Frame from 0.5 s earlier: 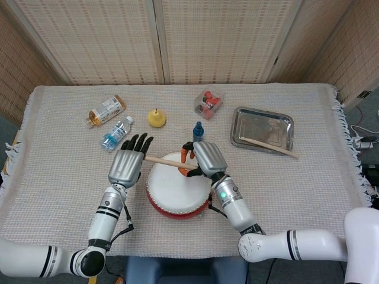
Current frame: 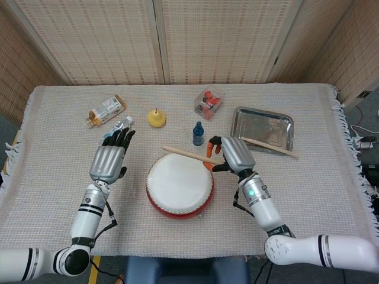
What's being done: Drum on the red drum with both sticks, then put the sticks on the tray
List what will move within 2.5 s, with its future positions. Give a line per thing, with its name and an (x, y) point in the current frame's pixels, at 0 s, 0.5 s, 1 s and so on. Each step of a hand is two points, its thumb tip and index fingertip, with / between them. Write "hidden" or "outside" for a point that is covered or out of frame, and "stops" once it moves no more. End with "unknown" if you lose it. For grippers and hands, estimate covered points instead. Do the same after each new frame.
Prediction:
wooden drumstick: (194, 156) (237, 141) (265, 131) (268, 135) (266, 133) (266, 128)
left robot hand: (125, 167)/(134, 131) (110, 171)/(118, 134) (99, 175)/(105, 138) (91, 174)/(94, 136) (82, 171)/(83, 134) (76, 170)/(76, 133)
right robot hand: (204, 163)/(208, 157) (244, 149)/(249, 143) (271, 138)/(275, 133) (277, 139)/(278, 129) (278, 136)/(275, 118) (276, 138)/(272, 115)

